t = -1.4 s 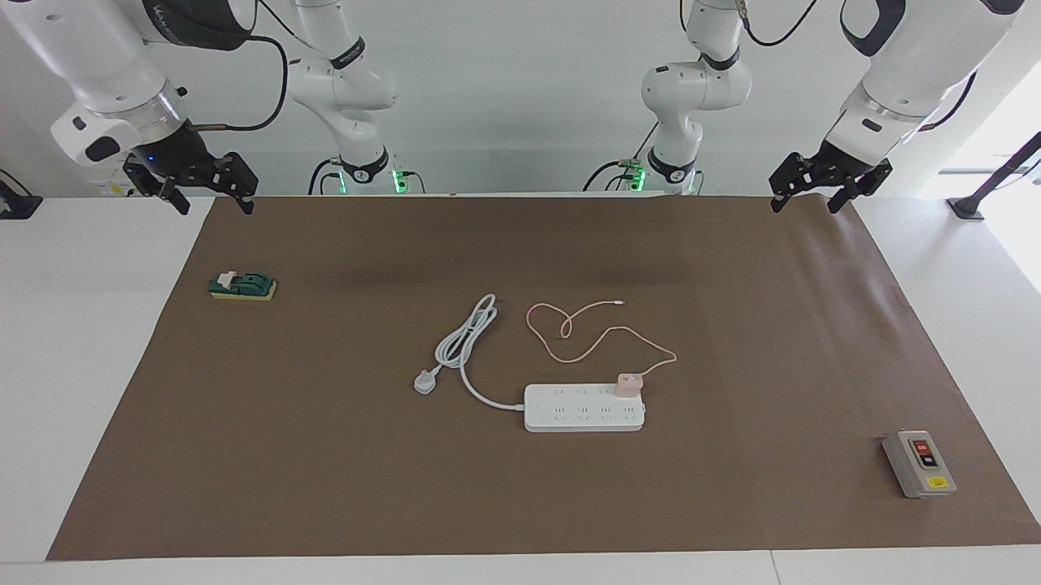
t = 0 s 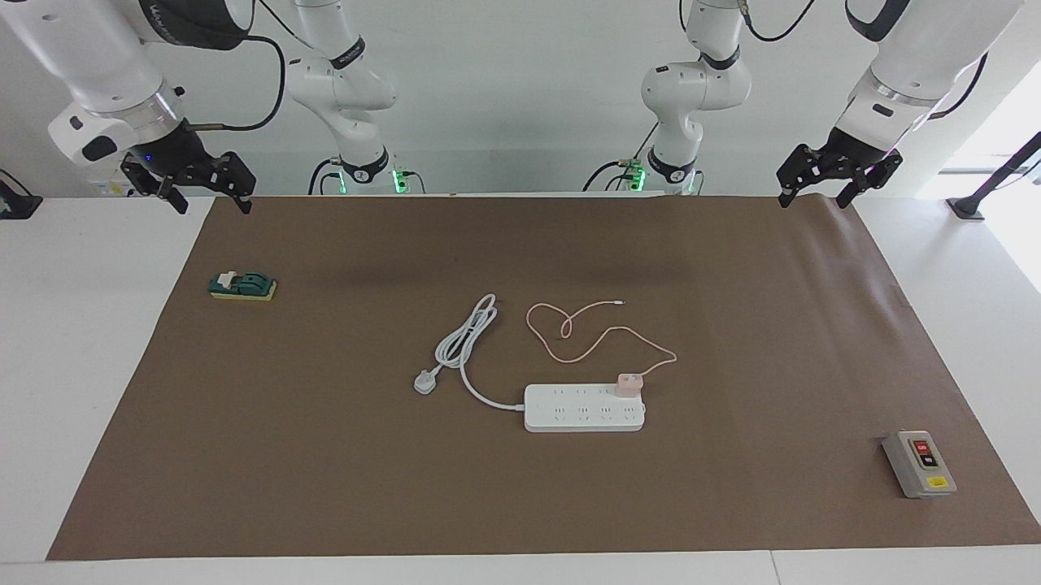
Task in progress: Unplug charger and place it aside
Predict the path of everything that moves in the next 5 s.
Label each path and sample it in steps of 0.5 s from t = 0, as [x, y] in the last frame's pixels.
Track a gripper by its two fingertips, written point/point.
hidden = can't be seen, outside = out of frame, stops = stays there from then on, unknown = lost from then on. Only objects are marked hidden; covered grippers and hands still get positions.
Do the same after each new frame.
robot's left gripper: [787, 203]/[840, 202] [783, 211]/[827, 198] [749, 247]/[765, 212] [705, 319]/[702, 274] [660, 365]/[654, 321] [656, 389]/[651, 345] [632, 398]/[631, 355] [631, 402]/[630, 360] [631, 400]/[630, 372] [630, 394]/[630, 380] [630, 394]/[630, 380]
robot's right gripper: [186, 208]/[245, 208] [195, 206]/[252, 206] [289, 232]/[329, 244] [410, 281]/[434, 310] [497, 327]/[508, 366] [530, 352]/[534, 395] [536, 373]/[542, 416] [536, 381]/[543, 425] [532, 388]/[538, 430] stops

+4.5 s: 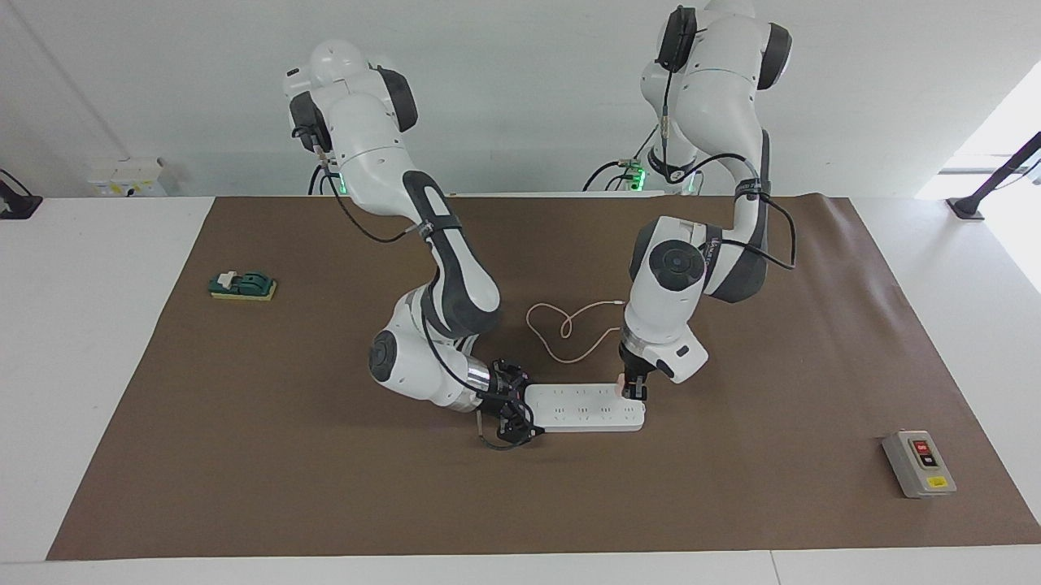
pink charger with cable: [629, 385] [629, 385] [632, 382] [651, 354] [710, 331] [754, 324] [759, 333] [765, 341] stops
robot's left gripper: [630, 394]/[630, 380] [630, 394]/[630, 380] [633, 391]/[632, 376] [657, 349]/[663, 336] [727, 314]/[741, 310] [754, 327]/[769, 327] [802, 318]/[843, 316] [864, 281]/[913, 277] [858, 226]/[907, 216] [796, 215]/[848, 208] [788, 215]/[842, 213]
robot's right gripper: [532, 389]/[538, 430] [532, 389]/[538, 430] [532, 390]/[538, 430] [532, 390]/[538, 430] [533, 388]/[539, 431] [527, 380]/[534, 424] [456, 343]/[468, 388] [340, 302]/[375, 327] [225, 280]/[281, 280] [189, 221]/[249, 218] [192, 229]/[252, 228]

